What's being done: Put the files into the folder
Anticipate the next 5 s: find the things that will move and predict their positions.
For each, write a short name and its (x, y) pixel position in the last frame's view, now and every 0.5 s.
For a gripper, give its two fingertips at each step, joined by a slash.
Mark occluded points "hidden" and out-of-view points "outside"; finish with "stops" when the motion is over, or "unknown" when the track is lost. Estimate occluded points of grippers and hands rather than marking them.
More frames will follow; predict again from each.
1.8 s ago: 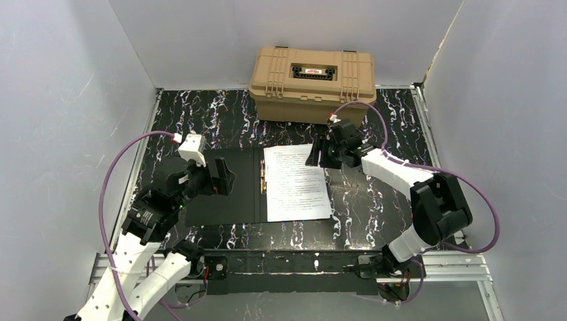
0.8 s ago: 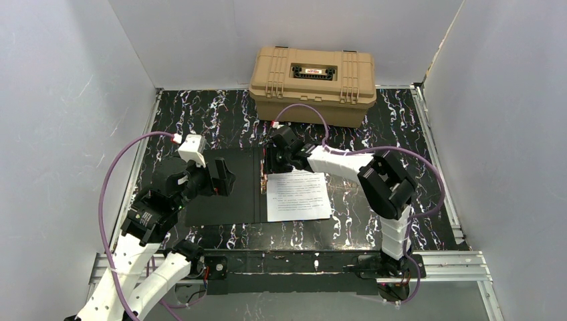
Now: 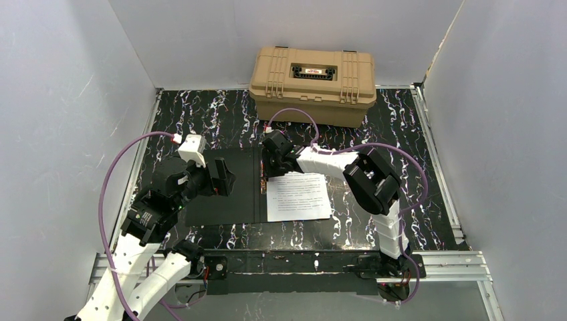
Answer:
folder with black inside and cream cover: (257, 185) (258, 188) (270, 194) (275, 197) stops
white printed paper sheets: (297, 183) (297, 176) (308, 180) (314, 183) stops
robot's left gripper: (211, 172)/(237, 174) (212, 172)/(237, 175) (227, 178)/(250, 179) (242, 196)/(264, 191) (245, 198)/(267, 192) (246, 203)/(267, 197) stops
robot's right gripper: (264, 176)/(269, 175) (265, 176)/(267, 175) (278, 183)/(280, 182) (282, 186)/(286, 184) (281, 182)/(288, 180) (296, 175)/(305, 173) (339, 166)/(346, 166) (353, 170)/(353, 170) (349, 176)/(349, 176) (345, 177)/(345, 177) (342, 181)/(342, 181)

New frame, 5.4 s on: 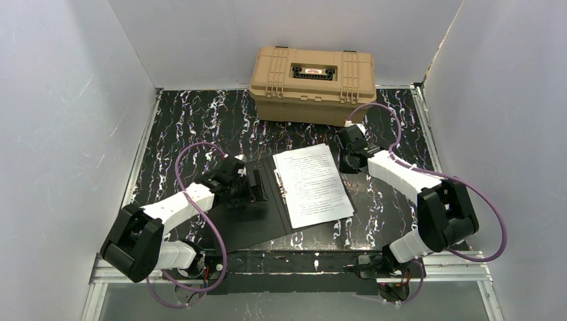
robot's left gripper: (248, 204)/(268, 198) (248, 204)/(268, 198) (248, 204)/(268, 198) (248, 204)/(268, 198) (248, 204)/(268, 198) (248, 205)/(268, 198) (247, 205)/(268, 198) (247, 205)/(268, 198) (246, 205)/(267, 199) (235, 210)/(257, 206) (233, 210)/(256, 206)
robot's right gripper: (343, 170)/(345, 170) (307, 169)/(312, 169) (287, 182)/(293, 181) (283, 184)/(288, 183) (284, 184)/(286, 183) (283, 185)/(286, 185) (284, 191)/(287, 190) (285, 191)/(291, 189) (281, 180)/(286, 179) (275, 186)/(279, 184) (277, 189)/(279, 188)

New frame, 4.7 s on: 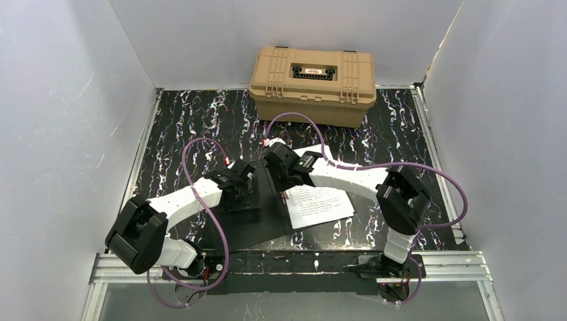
robot's left gripper: (233, 211)/(256, 207) (233, 210)/(256, 205) (233, 209)/(256, 204) (233, 209)/(256, 204) (233, 209)/(256, 204) (233, 209)/(257, 204) (234, 207)/(258, 201) (225, 189)/(250, 183) (212, 183)/(238, 178) stops
robot's right gripper: (276, 188)/(279, 187) (277, 190)/(278, 189) (282, 195)/(282, 195) (286, 201)/(286, 201) (285, 201)/(285, 201) (287, 202)/(289, 201) (280, 190)/(286, 187) stops

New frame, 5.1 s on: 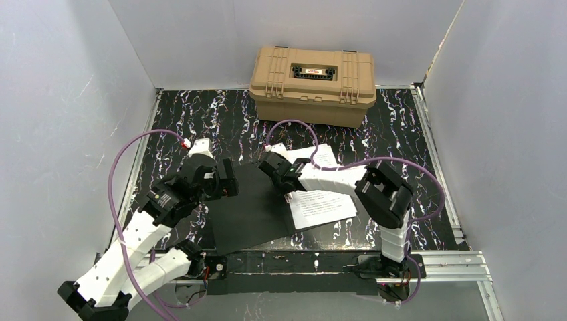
folder with black inside and cream cover: (276, 198) (291, 191) (307, 182) (315, 178) (312, 180) (312, 182) (303, 188) (289, 196) (276, 201) stops
white printed paper sheets: (315, 186) (330, 179) (347, 173) (355, 169) (352, 171) (353, 172) (340, 182) (322, 194) (305, 202) (299, 205) (293, 206)
robot's left gripper: (212, 187)/(239, 182) (219, 194)/(244, 187) (225, 197)/(247, 185) (236, 197)/(249, 183) (246, 190)/(253, 179) (251, 183)/(251, 183) (248, 181)/(248, 181) (240, 183)/(240, 183) (228, 186)/(228, 186) (225, 186)/(225, 185) (231, 178)/(242, 173)
robot's right gripper: (282, 188)/(284, 188) (296, 178)/(297, 178) (316, 168)/(318, 168) (323, 166)/(324, 166) (318, 169)/(319, 169) (318, 170)/(320, 170) (313, 173)/(320, 174) (316, 169)/(336, 168) (318, 187)/(340, 186) (310, 193)/(331, 193) (303, 193)/(321, 194)

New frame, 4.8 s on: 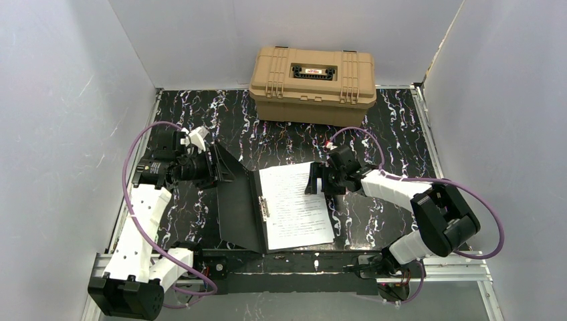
folder with black inside and cream cover: (272, 203) (274, 203) (276, 204) (280, 208) (280, 208) (280, 208) (283, 205) (287, 201) stops
white printed paper sheets: (296, 205) (286, 207) (280, 208) hidden hidden hidden hidden hidden hidden hidden hidden
robot's left gripper: (227, 182)/(236, 178) (244, 176)/(255, 170) (269, 183)/(282, 177) (264, 184)/(280, 179) (239, 194)/(262, 187) (242, 206)/(263, 197) (249, 204)/(269, 194) (255, 197)/(274, 187) (249, 189)/(270, 179) (233, 167)/(257, 161) (216, 160)/(241, 160)
robot's right gripper: (305, 192)/(324, 193) (296, 196)/(314, 198) (305, 198)/(325, 199) (320, 182)/(343, 183) (309, 192)/(329, 192) (302, 201)/(321, 203) (298, 197)/(316, 200) (301, 188)/(319, 192) (310, 181)/(330, 184) (326, 157)/(351, 158) (344, 144)/(371, 146)

